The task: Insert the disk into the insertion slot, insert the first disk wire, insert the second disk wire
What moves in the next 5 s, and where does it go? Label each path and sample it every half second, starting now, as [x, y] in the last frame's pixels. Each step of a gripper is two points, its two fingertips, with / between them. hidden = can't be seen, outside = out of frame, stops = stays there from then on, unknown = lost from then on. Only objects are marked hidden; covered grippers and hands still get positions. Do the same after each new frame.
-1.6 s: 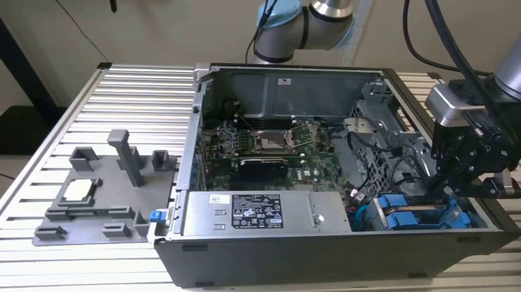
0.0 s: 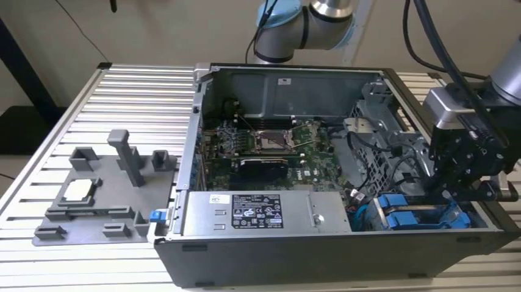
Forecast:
gripper: [431, 190]/[437, 199] [434, 187]/[440, 197] [438, 182]/[444, 192] [443, 176]/[449, 186] [447, 170]/[454, 180] [452, 164]/[459, 174] [452, 164]/[459, 174] [447, 158]/[454, 167] [438, 146]/[445, 155] [433, 139]/[439, 147] [431, 139]/[437, 147]

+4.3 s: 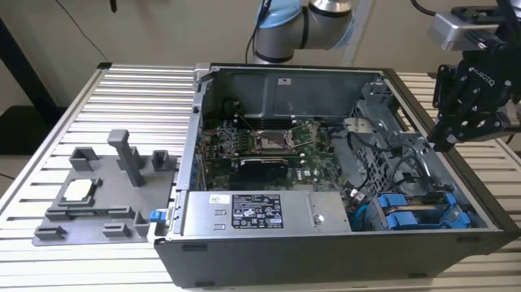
gripper: [434, 141]/[440, 149] [433, 139]/[438, 147] [427, 139]/[432, 148] [419, 140]/[424, 148] [412, 140]/[417, 148] [408, 142]/[413, 150] [409, 144]/[415, 152] [409, 144]/[415, 152] [406, 142]/[412, 150] [404, 143]/[410, 150] [400, 142]/[406, 149]

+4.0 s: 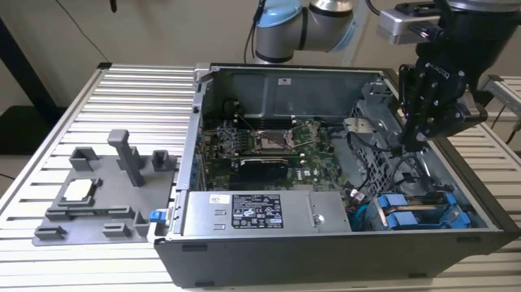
gripper: [406, 142]/[412, 150] [404, 143]/[410, 150] [400, 142]/[406, 149] [396, 142]/[402, 149] [395, 143]/[401, 150] [395, 145]/[401, 152] [394, 147]/[401, 153] [392, 149]/[399, 155] [391, 149]/[398, 156] [388, 149]/[395, 155] [386, 149]/[393, 155]

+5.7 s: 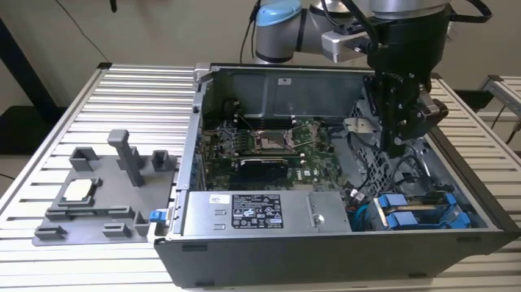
black disk power cable: [378, 149] [378, 149] [378, 149] [379, 148] [379, 148] [379, 148] [380, 150] [382, 152] [385, 155] [389, 160] [393, 163]
gripper: [389, 148]/[396, 155] [389, 148]/[396, 155] [389, 149]/[395, 155] [390, 150]/[393, 153] [390, 151]/[393, 153] [391, 151]/[393, 153] [391, 152]/[394, 154] [395, 156]/[398, 159] [401, 164]/[404, 166] [409, 171]/[412, 174] [417, 179]/[420, 182]

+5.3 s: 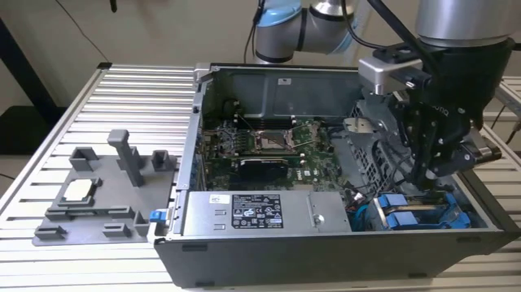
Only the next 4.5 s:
black disk power cable: [396, 165] [401, 169] [401, 169] [397, 164] [393, 159] [391, 157] stops
gripper: [422, 183]/[425, 187] [429, 190]/[432, 193] [429, 189]/[432, 193] [423, 183]/[426, 187] [417, 175]/[420, 178] [414, 170]/[416, 174] [412, 167]/[415, 171] [411, 165]/[413, 168] [413, 166]/[415, 170] [415, 168]/[417, 172]

